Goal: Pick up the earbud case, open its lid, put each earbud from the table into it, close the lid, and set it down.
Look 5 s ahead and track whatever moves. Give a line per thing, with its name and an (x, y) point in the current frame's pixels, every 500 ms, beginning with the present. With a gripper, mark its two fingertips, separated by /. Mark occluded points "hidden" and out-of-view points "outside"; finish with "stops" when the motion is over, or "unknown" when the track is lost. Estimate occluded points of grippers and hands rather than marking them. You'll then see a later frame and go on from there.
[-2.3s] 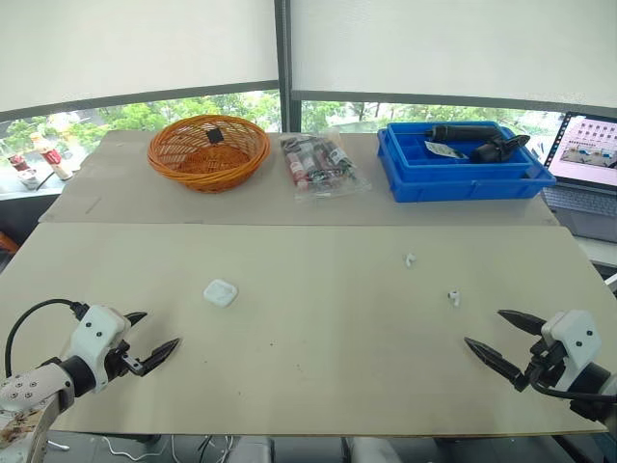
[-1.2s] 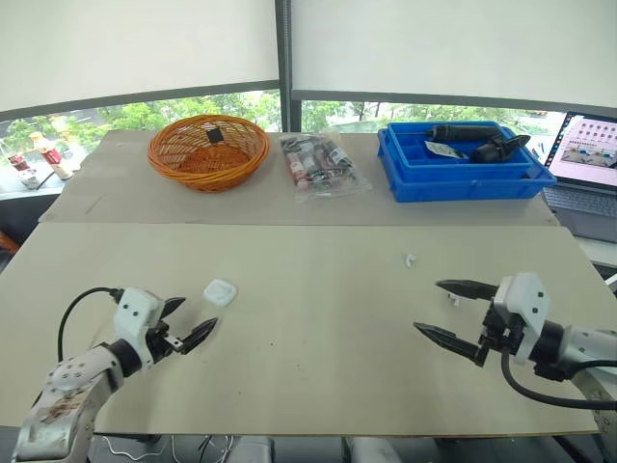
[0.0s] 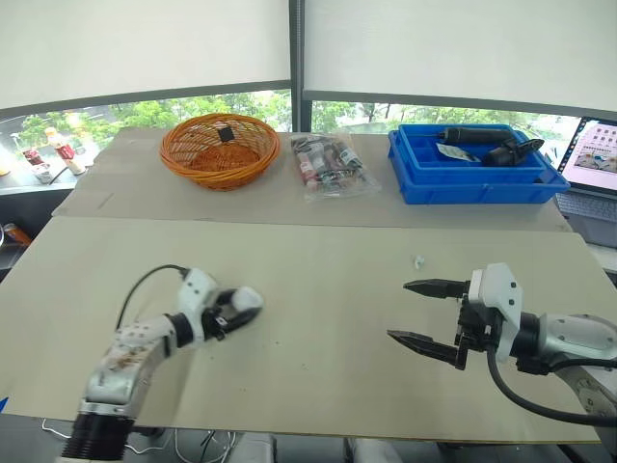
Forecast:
white earbud case: (248, 299) (332, 294) (347, 290) (354, 298) (362, 313) (362, 324) (360, 324) (356, 319) (354, 315) (353, 313) (336, 296)
left gripper: (241, 290)/(261, 309) (332, 276)/(346, 311) (350, 271)/(353, 313) (334, 281)/(340, 324) (323, 292)/(331, 336) (348, 298)/(352, 344) (358, 314)/(359, 336) (354, 313)/(357, 329) (350, 309)/(354, 326) (348, 308)/(353, 325) (332, 294)/(338, 309)
right gripper: (403, 286)/(387, 331) (367, 286)/(345, 315) (345, 293)/(333, 308) (354, 298)/(343, 314) (365, 308)/(357, 326) (363, 317)/(359, 336) (361, 317)/(358, 336) (366, 301)/(363, 333) (367, 285)/(363, 327) (361, 273)/(355, 313) (434, 292)/(412, 323)

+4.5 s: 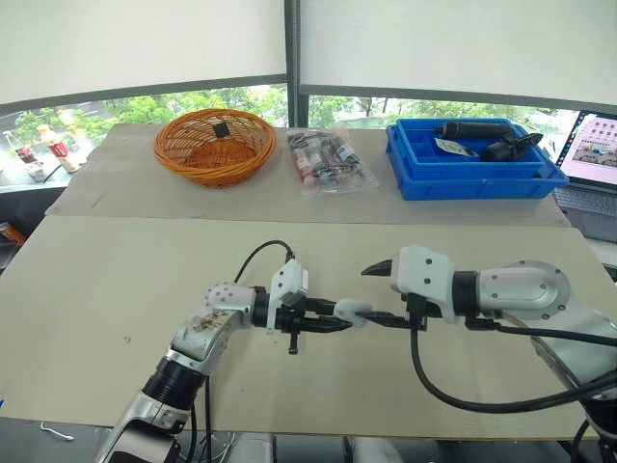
white earbud case: (353, 313) (336, 296) (319, 279) (306, 266) (308, 268) (310, 270) (310, 271) (310, 273) (309, 288) (309, 297) (310, 299)
white earbud: hidden hidden hidden (411, 258) hidden hidden hidden hidden (437, 359) (466, 373) (476, 380)
left gripper: (348, 308)/(353, 325) (332, 294)/(338, 309) (316, 281)/(324, 292) (303, 270)/(313, 279) (305, 273)/(314, 282) (306, 275)/(316, 284) (308, 276)/(317, 286) (307, 278)/(316, 287) (305, 293)/(315, 304) (305, 302)/(315, 312) (306, 304)/(316, 315)
right gripper: (361, 273)/(355, 313) (434, 292)/(412, 323) (507, 312)/(469, 333) (554, 322)/(506, 334) (501, 296)/(465, 303) (448, 269)/(423, 272) (413, 255)/(402, 255) (398, 266)/(389, 270) (424, 352)/(423, 365) (453, 367)/(455, 381) (459, 366)/(465, 390)

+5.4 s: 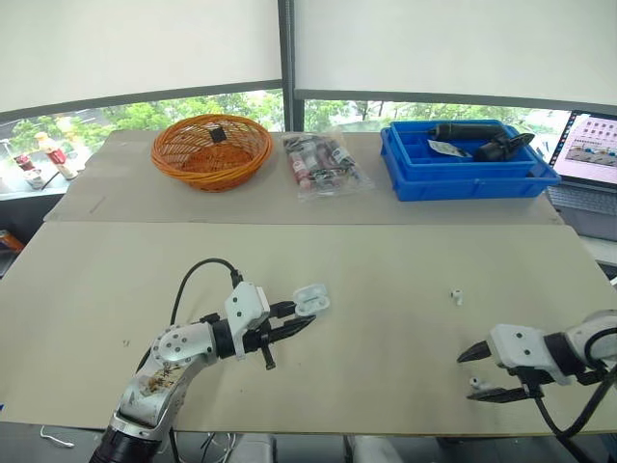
white earbud case: (311, 300) (315, 304) (316, 307) (319, 299) (322, 291) (325, 283) (334, 258) stops
white earbud: (478, 384) (482, 386) (484, 389) (449, 353) (415, 317) (380, 281) (328, 231) (326, 243) (321, 252) (322, 255) (325, 257)
left gripper: (307, 305)/(316, 315) (309, 308)/(319, 320) (310, 311)/(321, 322) (314, 303)/(324, 314) (317, 295)/(327, 306) (320, 287)/(331, 298) (330, 263)/(341, 272) stops
right gripper: (457, 361)/(467, 396) (494, 363)/(503, 402) (479, 364)/(484, 399) (445, 334)/(447, 361) (412, 305)/(410, 323) (378, 275)/(373, 285) (326, 228)/(319, 232) (326, 239)/(318, 244) (322, 248)/(313, 253) (323, 250)/(314, 257) (337, 247)/(309, 268)

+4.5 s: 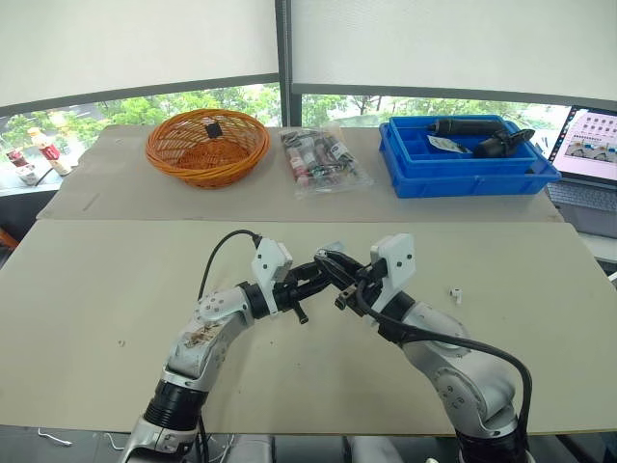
white earbud case: (332, 257) (332, 255) (322, 256) (313, 260) (312, 264) (315, 267) (316, 270) (317, 274) (314, 287) (316, 297) (315, 297)
white earbud: (322, 255) (325, 257) (317, 260) (308, 265) (307, 269) (310, 272) (311, 275) (312, 279) (309, 292) (311, 303) (310, 303)
white earbud: (456, 295) (456, 295) (459, 296) (461, 297) (461, 298) (462, 298) hidden hidden (473, 361) (481, 388) (485, 398)
left gripper: (327, 263)/(337, 273) (327, 261)/(338, 270) (318, 262)/(329, 270) (309, 266)/(319, 274) (308, 269)/(319, 278) (311, 272)/(321, 281) (312, 275)/(322, 284) (313, 279)/(322, 288) (309, 292)/(320, 302) (311, 302)/(322, 312) (310, 302)/(321, 313)
right gripper: (323, 250)/(314, 257) (337, 247)/(309, 268) (419, 273)/(381, 298) (517, 325)/(473, 343) (525, 328)/(480, 341) (492, 301)/(452, 311) (479, 298)/(455, 304) (468, 305)/(459, 310) (468, 353)/(466, 366) (472, 381)/(476, 395) (474, 392)/(479, 406)

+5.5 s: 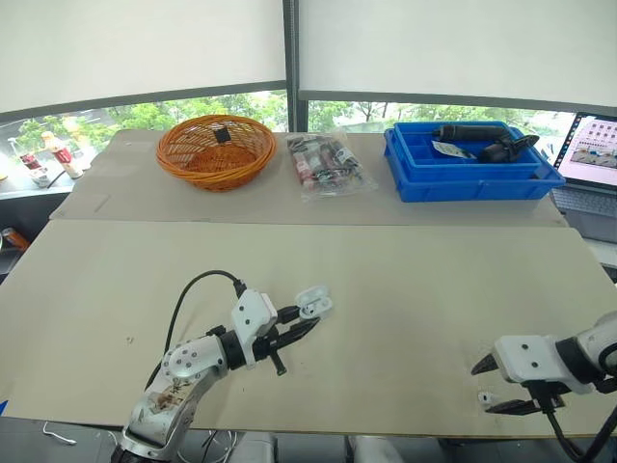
white earbud case: (314, 302) (317, 306) (320, 308) (321, 303) (332, 285) (344, 267) (340, 266) (339, 266) (339, 268) (350, 276) (380, 313)
white earbud: (309, 308) (312, 311) (315, 313) (316, 309) (326, 291) (337, 272) (334, 271) (333, 272) (332, 273) (342, 281) (374, 316)
white earbud: (487, 398) (487, 399) (485, 397) (461, 364) (402, 293) (358, 252) (356, 254) (347, 260) (347, 264) (357, 279) (391, 318)
left gripper: (309, 307)/(320, 317) (312, 311)/(324, 321) (315, 313)/(326, 323) (316, 309)/(327, 319) (327, 291)/(338, 301) (338, 273)/(350, 282) (335, 272)/(346, 282) (334, 272)/(345, 282) (334, 273)/(345, 283) (343, 281)/(353, 292) (373, 310)/(380, 329)
right gripper: (471, 373)/(485, 411) (477, 376)/(486, 409) (480, 382)/(484, 405) (458, 358)/(457, 370) (401, 286)/(394, 297) (361, 246)/(350, 255) (359, 247)/(349, 256) (351, 254)/(340, 265) (356, 254)/(343, 268) (386, 253)/(369, 271) (412, 275)/(411, 278)

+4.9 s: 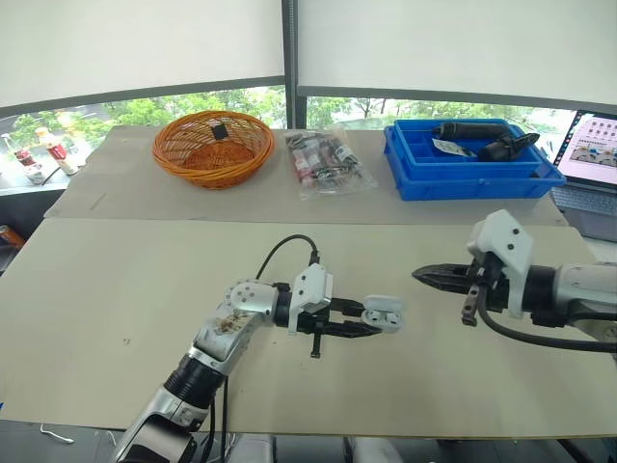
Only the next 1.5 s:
white earbud case: (383, 313) (372, 309) (360, 304) (354, 301)
left gripper: (376, 313)/(383, 331) (360, 302)/(369, 324) (345, 292)/(355, 317) (335, 286)/(346, 313)
right gripper: (413, 272)/(412, 276) (411, 285)/(410, 288) (410, 297)/(409, 301) (409, 305)/(408, 309)

